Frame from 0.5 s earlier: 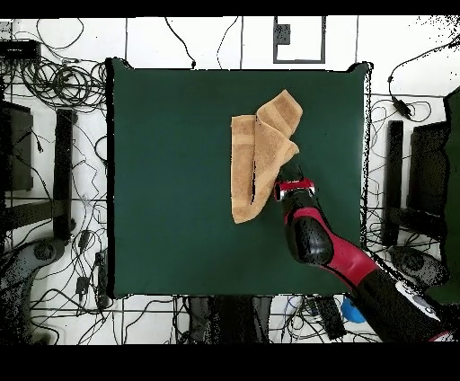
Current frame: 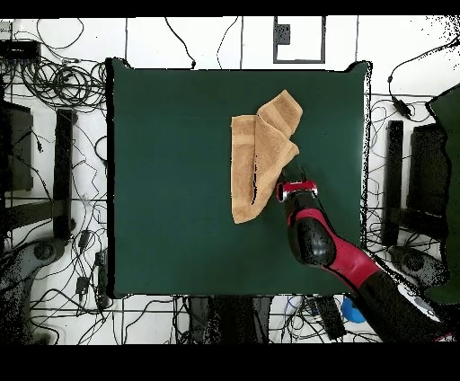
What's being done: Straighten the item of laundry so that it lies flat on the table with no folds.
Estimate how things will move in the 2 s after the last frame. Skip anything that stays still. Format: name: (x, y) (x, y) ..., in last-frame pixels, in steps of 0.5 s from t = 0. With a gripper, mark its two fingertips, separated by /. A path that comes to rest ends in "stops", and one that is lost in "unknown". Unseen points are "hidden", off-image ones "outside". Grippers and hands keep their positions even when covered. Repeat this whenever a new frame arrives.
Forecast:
gripper: (282, 170)/(296, 169) (275, 167)/(288, 165) (270, 160)/(284, 158) (272, 155)/(286, 154) (273, 150)/(287, 150)

